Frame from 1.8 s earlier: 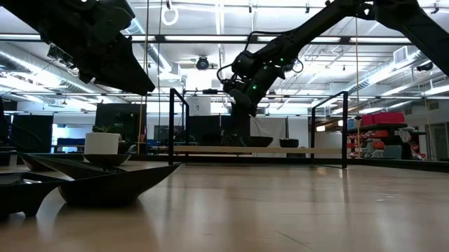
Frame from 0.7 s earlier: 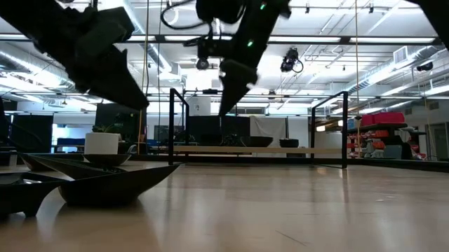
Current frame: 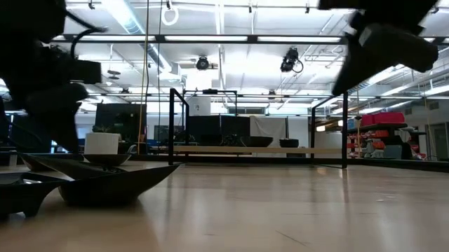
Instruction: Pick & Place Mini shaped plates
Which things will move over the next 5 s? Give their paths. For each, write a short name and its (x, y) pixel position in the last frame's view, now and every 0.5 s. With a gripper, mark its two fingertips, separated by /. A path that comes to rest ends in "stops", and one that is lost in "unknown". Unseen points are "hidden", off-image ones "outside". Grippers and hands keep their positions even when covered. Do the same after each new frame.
round black mini bowl: (107, 160) (107, 160) (111, 161) (115, 161) (127, 162) (149, 163) (149, 163) (150, 163) (153, 164) (158, 164) (170, 165)
robot's left gripper: (75, 150)/(81, 152) (78, 129)/(83, 131) (81, 137)/(94, 140) (83, 162)/(95, 163) (106, 158)/(110, 157) (153, 123)/(154, 123) (125, 136)/(126, 135) (122, 154)/(129, 150) (138, 149)/(143, 144) (121, 146)/(122, 146) (136, 163)/(137, 163)
robot's right gripper: (331, 95)/(331, 95) (305, 116)/(305, 116) (279, 99)/(279, 100) (278, 99)/(278, 99) (278, 98)/(278, 99) (273, 97)/(273, 98) (271, 96)/(271, 96) stops

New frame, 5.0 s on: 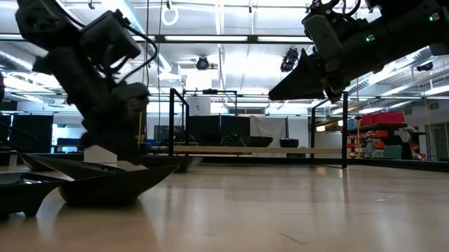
round black mini bowl: (170, 165) (206, 165) (214, 165) (214, 164) (212, 158) (220, 135) (251, 102) (257, 129) (257, 139) stops
robot's left gripper: (136, 163)/(137, 163) (190, 169)/(190, 168) (161, 162)/(161, 161) (141, 167)/(142, 167) (144, 160)/(145, 160) (146, 158)/(147, 158) (157, 148)/(157, 148) (158, 146)/(159, 146) (158, 146)/(159, 145) (159, 146)/(159, 145) (118, 146)/(118, 145)
robot's right gripper: (269, 96)/(270, 97) (269, 96)/(269, 96) (224, 96)/(226, 99) (219, 165)/(213, 156) (218, 163)/(218, 161) (225, 102)/(225, 101) (245, 90)/(246, 90) (251, 122)/(252, 122) (247, 116)/(252, 116) (246, 92)/(250, 93) (246, 69)/(244, 79)

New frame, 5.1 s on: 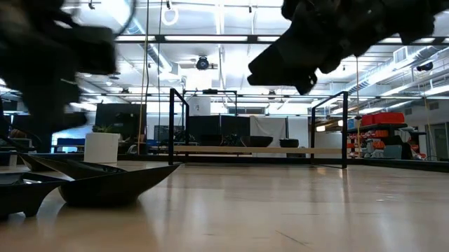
black leaf-shaped mini plate: (81, 169) (82, 169) (109, 169) (148, 169) (187, 169) (196, 169) (198, 169) (200, 169) (206, 158) (218, 130) (268, 124)
robot's left gripper: (73, 133)/(72, 131) (19, 164)/(18, 162) (110, 154)/(111, 154) (102, 171)/(102, 170) (187, 151)/(187, 151) (152, 162)/(152, 162) (153, 157)/(154, 157) (155, 156)/(155, 155) stops
robot's right gripper: (250, 68)/(249, 80) (248, 68)/(249, 79) (245, 71)/(246, 82) (244, 71)/(246, 82) (243, 67)/(245, 78) (221, 134)/(232, 142) (205, 163)/(218, 166) (199, 157)/(215, 161) (204, 169)/(209, 171) (229, 108)/(230, 109) (276, 103)/(276, 103)

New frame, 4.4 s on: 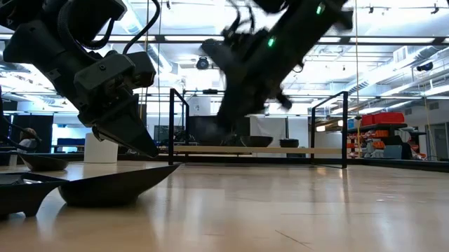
black leaf-shaped mini plate: (208, 131) (258, 125) (289, 126) (289, 137) (289, 141) stops
black teardrop-shaped mini plate: (44, 162) (44, 162) (44, 162) (44, 162) (44, 162) (44, 162) (44, 162) (44, 162) (44, 162) (44, 162) (67, 163)
robot's left gripper: (155, 155)/(155, 155) (157, 154)/(157, 154) (158, 153)/(158, 153) (158, 153)/(158, 153) (158, 153)/(159, 152) (159, 152)/(159, 152) (159, 152)/(159, 152) (159, 152)/(160, 151) (159, 150)/(160, 150) (79, 108)/(79, 108) (5, 158)/(7, 160)
robot's right gripper: (215, 128)/(216, 129) (271, 94)/(272, 94) (288, 125)/(289, 125) (290, 130)/(291, 130) (280, 132)/(287, 131) (286, 133)/(287, 133) (292, 134)/(292, 134) (288, 136)/(289, 136) (237, 87)/(237, 87) (218, 56)/(218, 57) (222, 76)/(222, 77)

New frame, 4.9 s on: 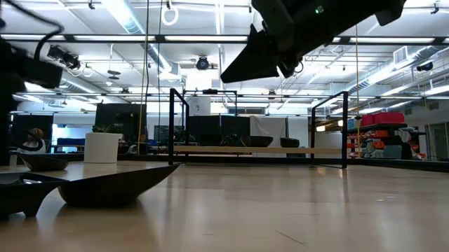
black teardrop-shaped mini plate: (44, 162) (162, 164) (218, 164) (218, 165) (211, 165) (212, 165) (215, 164) (225, 163) stops
robot's left gripper: outside (97, 136)/(97, 136) (115, 127)/(115, 127) (121, 123)/(122, 122) (125, 120)/(126, 119) stops
robot's right gripper: (223, 79)/(224, 79) (220, 76)/(221, 76) (232, 103)/(233, 104) (236, 157)/(249, 161) (225, 162)/(235, 165) (218, 153)/(235, 162) (226, 157)/(233, 160) (221, 151)/(221, 151) (224, 151)/(225, 152) (223, 153)/(234, 157) (224, 157)/(229, 158)

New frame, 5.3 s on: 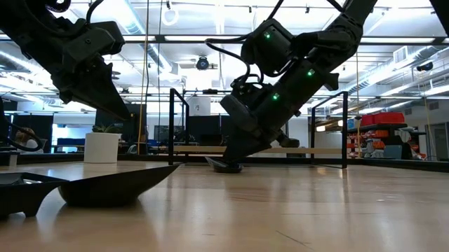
black teardrop-shaped mini plate: (225, 166) (225, 166) (225, 166) (222, 165) (228, 140) (251, 98) (285, 123) (287, 130) (289, 137) stops
robot's right gripper: (224, 158)/(228, 159) (223, 158)/(230, 159) (222, 166)/(227, 166) (217, 162)/(220, 162) (215, 155)/(216, 155) (255, 88)/(255, 88) (287, 120)/(287, 120) (290, 133)/(292, 132) (278, 128)/(287, 127) (289, 135)/(289, 135) (291, 131)/(291, 131)

